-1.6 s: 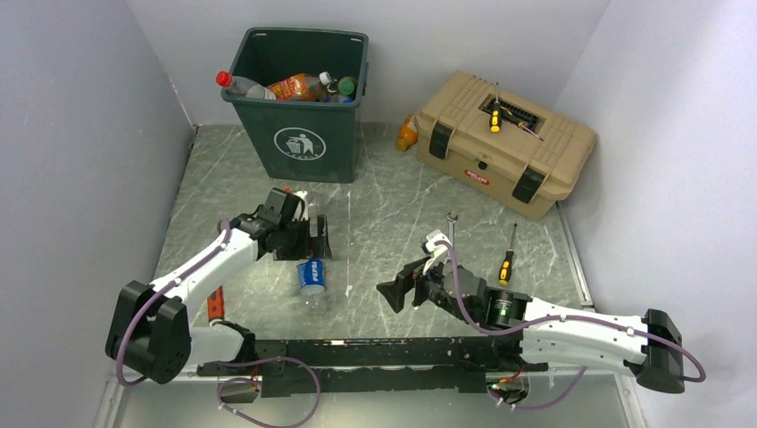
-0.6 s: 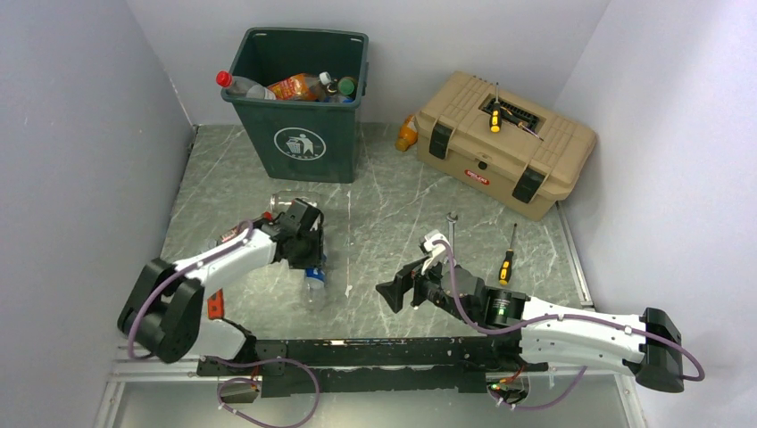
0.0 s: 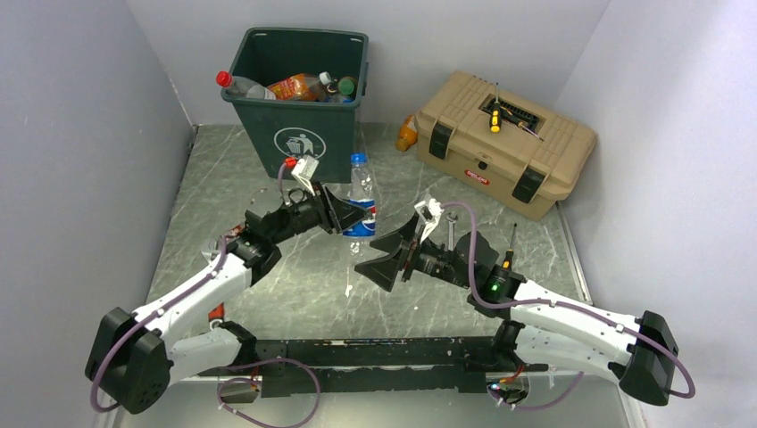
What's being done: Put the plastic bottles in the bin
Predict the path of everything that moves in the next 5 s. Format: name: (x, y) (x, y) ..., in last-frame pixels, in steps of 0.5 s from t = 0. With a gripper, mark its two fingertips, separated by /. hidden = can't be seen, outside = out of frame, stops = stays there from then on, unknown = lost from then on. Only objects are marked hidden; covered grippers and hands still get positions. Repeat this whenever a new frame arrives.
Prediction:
Pepsi bottle with blue cap: (360, 201) (360, 196) (362, 193) (368, 196) (376, 199) (377, 205) (373, 197) (344, 125) (315, 53) (315, 72) (293, 82)
robot's left gripper: (364, 208)/(370, 211) (365, 196)/(369, 201) (370, 196)/(373, 203) (370, 194)/(376, 211) (346, 146)/(366, 172) (369, 156)/(381, 165) (373, 160)/(380, 166) (318, 59)/(331, 69) outside (307, 46)/(318, 49) (284, 50)/(297, 51)
robot's right gripper: (356, 265)/(370, 242) (363, 245)/(381, 221) (349, 251)/(369, 228) (347, 250)/(358, 233) (362, 250)/(376, 232) (368, 251)/(385, 233) (365, 254)/(387, 231) (391, 245)/(418, 219) (397, 270)/(422, 251) stops

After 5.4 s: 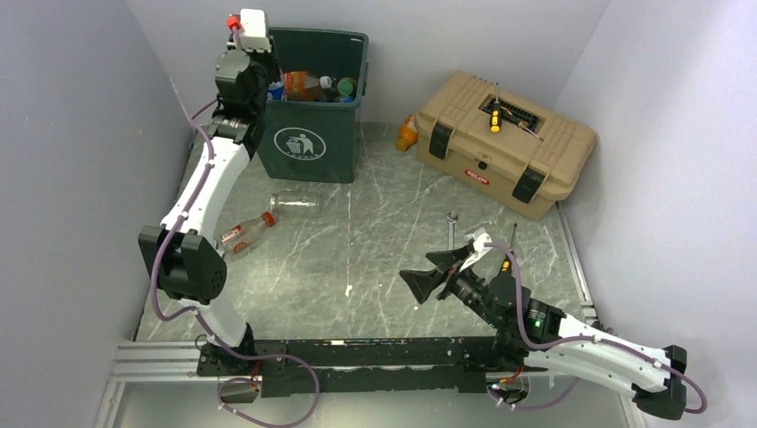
Pepsi bottle with blue cap: (274, 79) (278, 45) (284, 54) (295, 76) (289, 81) stops
robot's left gripper: (256, 46)/(269, 46) (247, 1)/(260, 1) (252, 13)/(260, 10) (259, 47)/(273, 35) (235, 30)/(264, 21) (205, 87)/(250, 83) (243, 223)/(277, 211) (229, 209)/(264, 201) (230, 220)/(264, 227) (232, 234)/(262, 239) (222, 236)/(246, 236)
robot's right gripper: (401, 270)/(426, 254) (399, 270)/(425, 253) (395, 269)/(422, 252) (393, 268)/(419, 251) (390, 271)/(416, 254) (390, 266)/(417, 248) (385, 267)/(411, 250) (387, 273)/(412, 256) (385, 280)/(408, 261) (385, 280)/(408, 261) (382, 271)/(407, 251)

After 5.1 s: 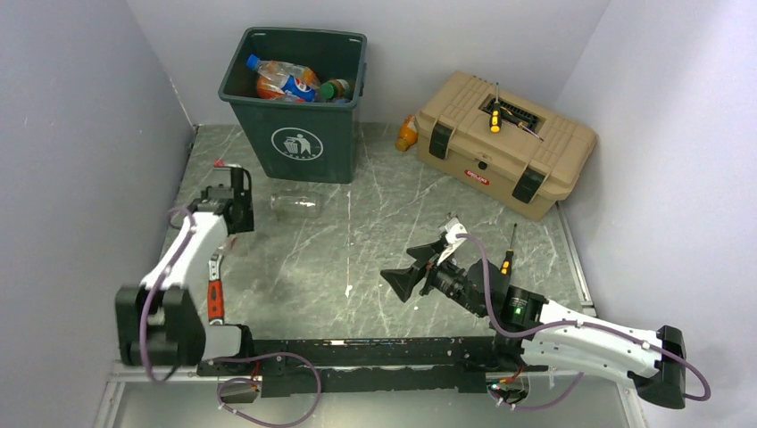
small clear bottle with wide red cap: (231, 229) (273, 168) (344, 170) (360, 177) (369, 194) (373, 199) (377, 205) (378, 208) (361, 172) (306, 45) (334, 68)
robot's left gripper: (216, 228)/(240, 227) (263, 171)/(289, 173) (351, 163)/(357, 171) (370, 173)/(364, 184) (380, 191)/(373, 202) (384, 197)/(378, 209) (363, 156)/(368, 191) (381, 174)/(386, 192) (365, 147)/(373, 158) (290, 8)/(305, 15) (327, 42)/(337, 45)
robot's right gripper: (382, 270)/(406, 249) (374, 265)/(399, 243) (366, 247)/(392, 223) (357, 228)/(383, 202) (357, 227)/(387, 199) (355, 228)/(372, 207) (364, 238)/(381, 217) (364, 242)/(380, 221) (368, 248)/(396, 219) (392, 259)/(420, 237) (402, 260)/(430, 241)

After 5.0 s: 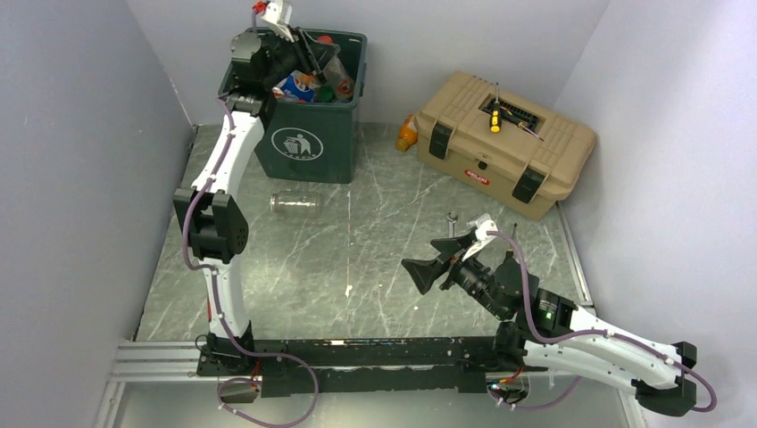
small clear bottle with wide red cap: (335, 69) (336, 74) (324, 86) stops
clear jar with silver lid: (296, 205) (296, 205) (296, 205) (296, 205) (296, 205) (296, 205) (296, 205) (296, 207) (292, 215) (302, 191) (327, 204)
robot's left gripper: (329, 44)/(339, 48) (322, 53)/(336, 56) (279, 25)/(313, 31) (240, 144)/(274, 136) (274, 244)/(292, 219) (287, 235)/(295, 205) (285, 225)/(287, 194) (287, 222)/(289, 194) (285, 221)/(287, 198) (285, 186)/(301, 175) (329, 196)/(336, 210)
robot's right gripper: (402, 259)/(430, 241) (404, 258)/(433, 241) (399, 260)/(429, 243) (390, 258)/(420, 242) (377, 263)/(407, 247) (376, 263)/(406, 246) (378, 262)/(407, 246) (378, 263)/(408, 247) (380, 264)/(409, 248) (373, 266)/(397, 242) (345, 257)/(365, 228)

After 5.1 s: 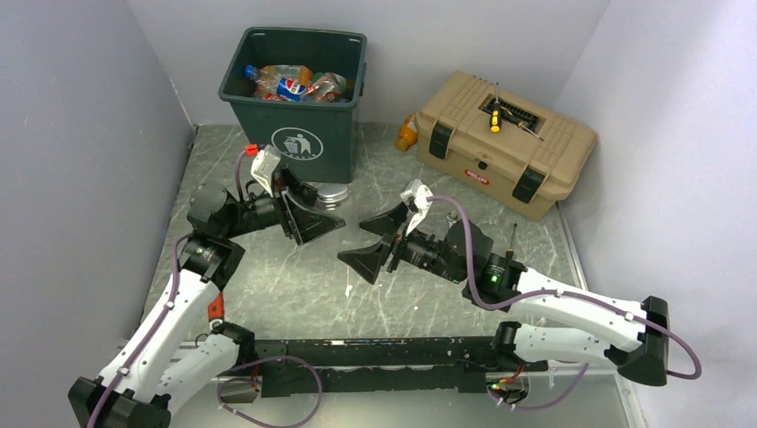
clear jar with silver lid: (335, 209) (345, 212) (357, 220) (368, 230) (367, 229) (363, 216) (357, 194) (316, 82) (290, 63) (301, 67) (321, 68)
robot's left gripper: (338, 201)/(343, 219) (351, 204)/(356, 224) (348, 196)/(356, 217) (354, 177)/(362, 198) (359, 196)/(368, 219) (370, 208)/(376, 227) (364, 198)/(376, 213) (279, 11)/(309, 18) (270, 45)/(294, 44) (279, 48)/(303, 48) (306, 50)/(321, 49)
robot's right gripper: (339, 253)/(359, 224) (331, 246)/(351, 224) (343, 251)/(359, 229) (351, 258)/(366, 234) (351, 255)/(368, 232) (348, 255)/(365, 232) (350, 256)/(374, 227) (403, 238)/(431, 216) (412, 239)/(443, 223) (409, 238)/(442, 223) (404, 240)/(438, 225)

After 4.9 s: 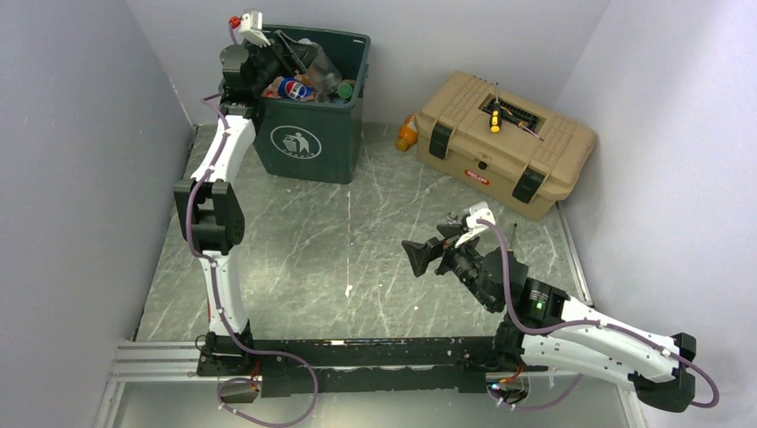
robot's left gripper: (306, 50)/(321, 48) (285, 53)/(312, 50) (266, 6)/(308, 13) (391, 166)/(415, 197) (382, 198)/(395, 226) (389, 165)/(408, 185) (375, 156)/(398, 167) (378, 147)/(402, 154) (385, 144)/(407, 149) (392, 141)/(402, 143) (383, 151)/(394, 154)
robot's right gripper: (404, 240)/(437, 225) (405, 240)/(438, 225) (409, 237)/(443, 223) (433, 233)/(466, 228) (444, 236)/(476, 234) (441, 241)/(472, 238) (441, 239)/(472, 236) (438, 240)/(469, 237) (436, 244)/(467, 241) stops

